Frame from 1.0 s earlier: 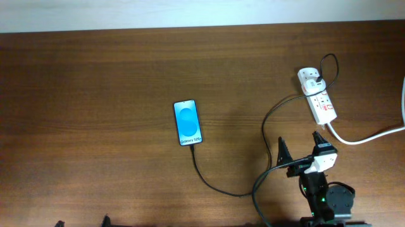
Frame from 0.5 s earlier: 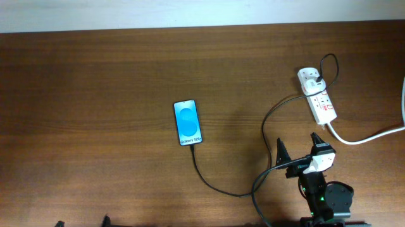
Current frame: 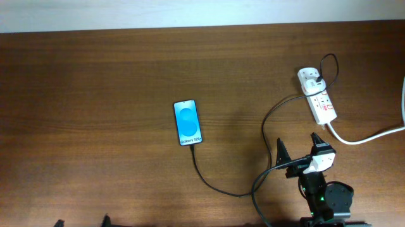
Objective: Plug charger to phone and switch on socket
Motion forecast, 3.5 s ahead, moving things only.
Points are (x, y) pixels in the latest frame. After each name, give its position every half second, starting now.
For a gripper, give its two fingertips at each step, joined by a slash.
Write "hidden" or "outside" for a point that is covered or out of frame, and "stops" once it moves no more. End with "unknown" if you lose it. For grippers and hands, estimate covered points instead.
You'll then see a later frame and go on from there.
robot's left gripper: (64, 219)/(107, 215) (95, 149)/(132, 149) (118, 142)/(149, 143) (117, 142)/(150, 145) (113, 142)/(147, 144) stops

